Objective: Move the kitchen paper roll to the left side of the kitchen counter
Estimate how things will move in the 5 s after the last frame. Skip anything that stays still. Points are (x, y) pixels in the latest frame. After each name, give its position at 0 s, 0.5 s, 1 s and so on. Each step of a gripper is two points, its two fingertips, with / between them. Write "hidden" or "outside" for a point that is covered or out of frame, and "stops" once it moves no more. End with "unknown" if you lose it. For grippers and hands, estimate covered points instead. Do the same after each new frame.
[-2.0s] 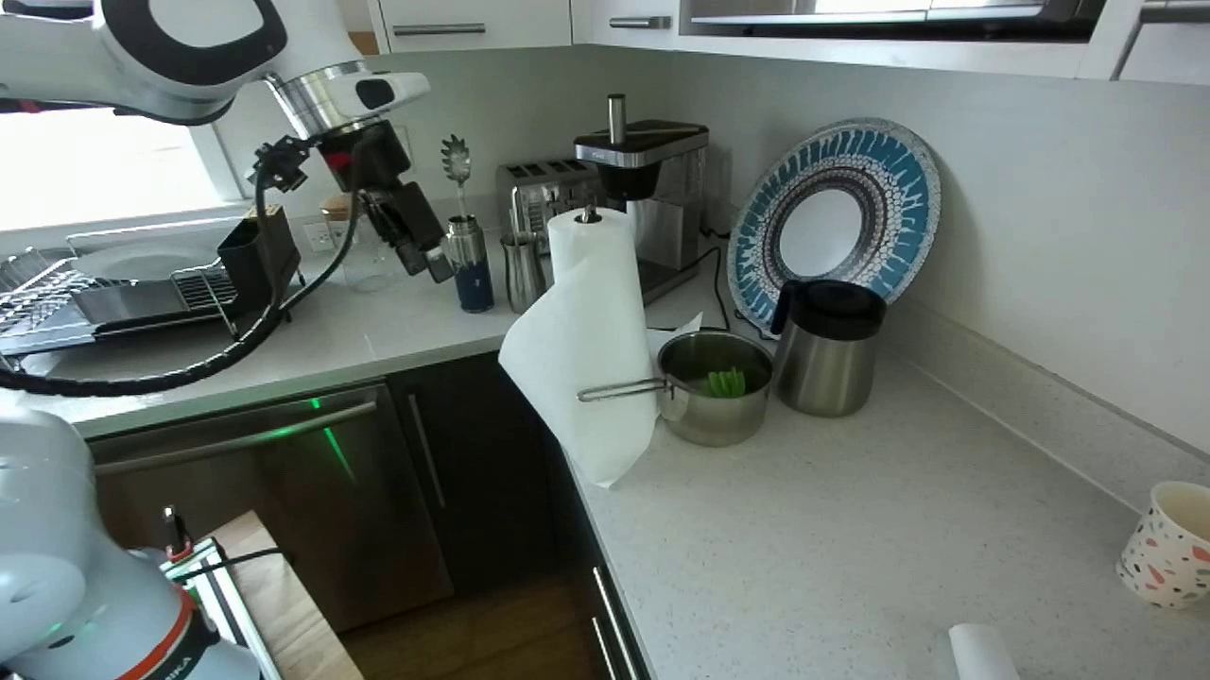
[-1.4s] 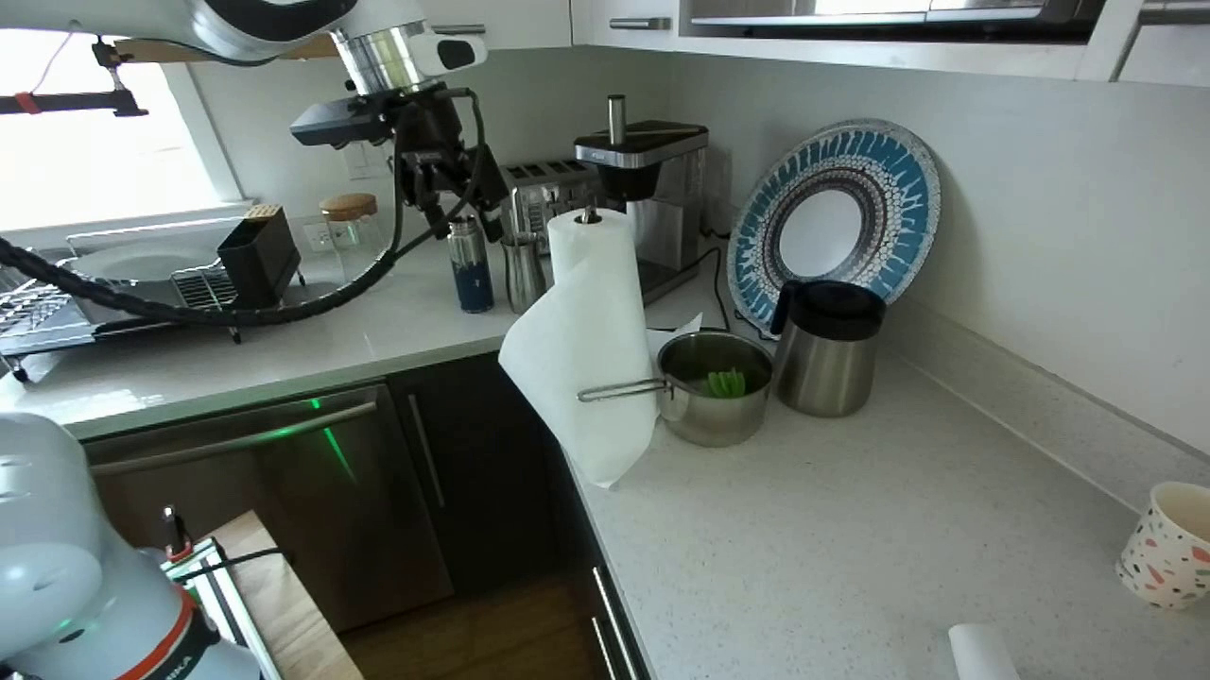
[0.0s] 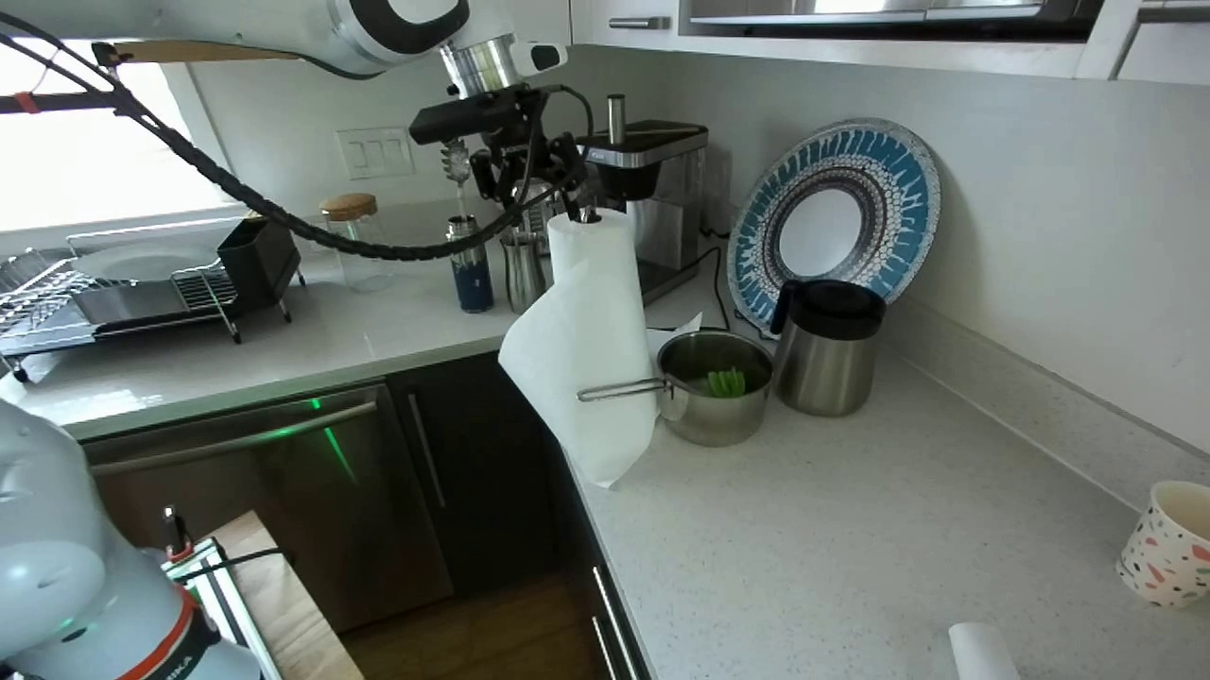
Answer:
white kitchen paper roll: (603, 302) (603, 302) (603, 302) (603, 302) (603, 302) (601, 300) (611, 291) (619, 263) (622, 237) (625, 211) (628, 164)
white paper towel sheet: (579, 366) (579, 366) (579, 366) (579, 366) (579, 366) (579, 366) (588, 362) (601, 335) (611, 313) (620, 293) (623, 280)
gripper: (576, 219)/(522, 226) (594, 223)/(543, 236) (584, 203)/(539, 222) (585, 205)/(541, 223) (585, 212)/(543, 228) (587, 226)/(559, 236) (591, 219)/(577, 225) (601, 188)/(589, 195) (605, 129)/(592, 138) (607, 127)/(594, 136) (612, 83)/(599, 94)

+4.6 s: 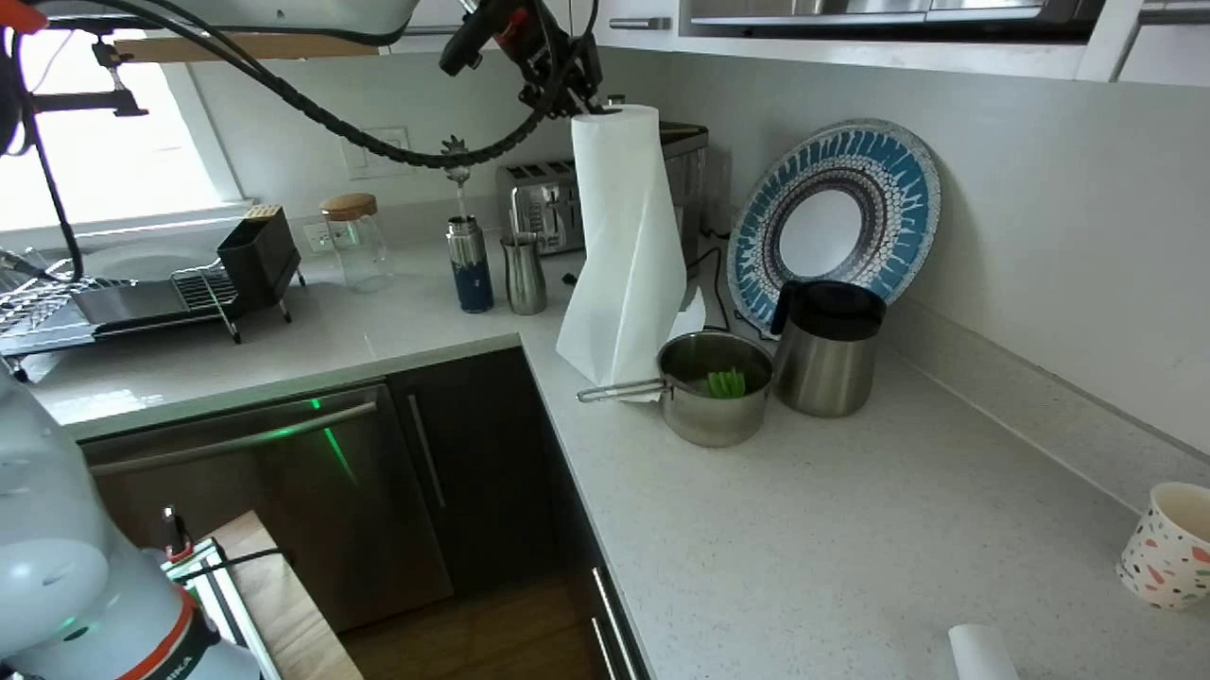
white kitchen paper roll: (626, 206) (628, 154) (631, 102) (634, 57) (638, 42) (625, 49) (561, 65) (471, 82) (382, 100) (366, 116) (360, 131)
white paper towel sheet: (622, 289) (623, 278) (625, 267) (620, 260) (592, 267) stops
gripper: (607, 123)/(595, 132) (614, 72)/(601, 84) (620, 12)/(606, 26) outside outside outside outside (438, 7)/(424, 13) (351, 19)/(333, 22) (357, 25)/(340, 28) (352, 50)/(335, 53)

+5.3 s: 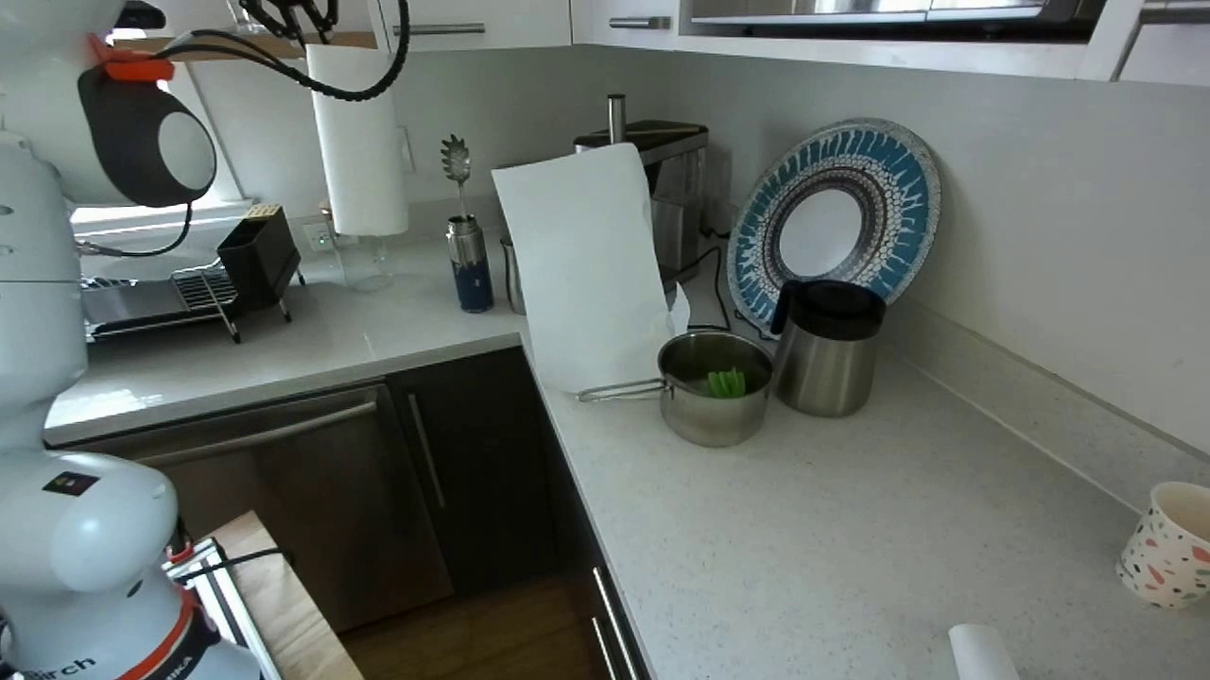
white kitchen paper roll: (357, 140) (374, 138) (389, 138) (392, 156) (376, 178) (361, 127) (363, 132) (360, 128) (350, 119) (324, 111) (324, 114)
gripper: (338, 58)/(322, 62) (354, 56)/(339, 62) (366, 60)/(352, 65) (377, 86)/(364, 90) (357, 114)/(344, 118) (331, 55)/(318, 61) (335, 62)/(323, 67) (335, 62)/(323, 68) (320, 46)/(307, 51) (299, 33)/(284, 37) (302, 29)/(286, 33)

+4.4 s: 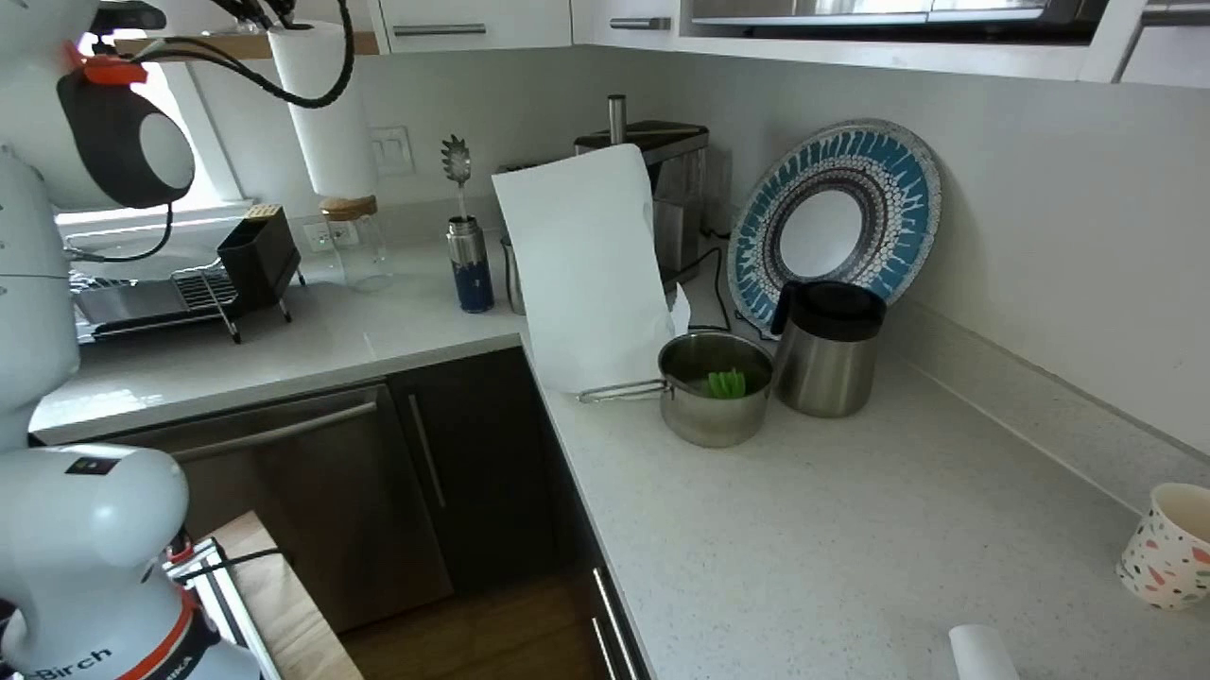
white kitchen paper roll: (325, 110) (322, 115) (338, 113) (347, 125) (370, 136) (388, 170) (383, 189) (381, 194) (377, 192) (379, 200) (390, 214)
gripper: (300, 34)/(285, 38) (298, 31)/(283, 34) (318, 26)/(302, 29) (327, 43)/(311, 45) (358, 54)/(344, 57) (376, 104)/(362, 106) (369, 127)/(356, 129) (369, 126)/(356, 129) (369, 124)/(355, 125) (372, 128)/(357, 128) (379, 153)/(365, 153)

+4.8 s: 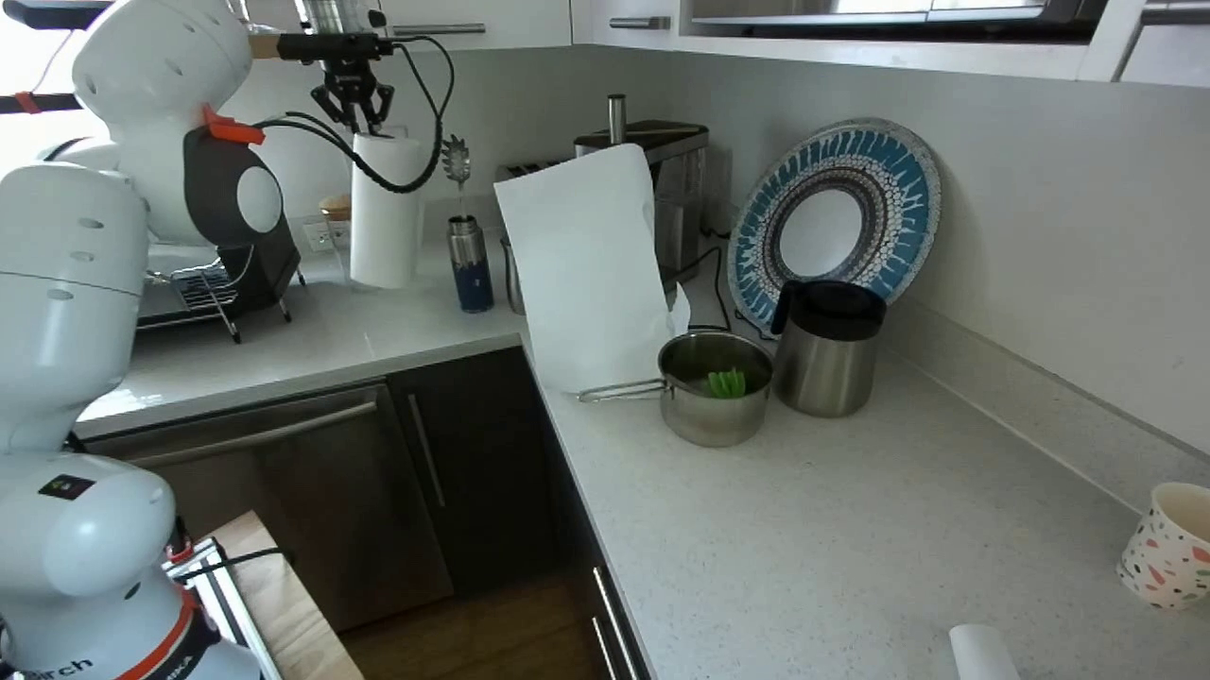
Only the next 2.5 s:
white kitchen paper roll: (386, 212) (397, 218) (407, 225) (407, 223) (407, 214) (416, 228)
gripper: (379, 143)/(365, 144) (387, 160)/(374, 161) (397, 162)/(385, 165) (387, 159)/(375, 163) (387, 152)/(377, 156) (393, 127)/(362, 140)

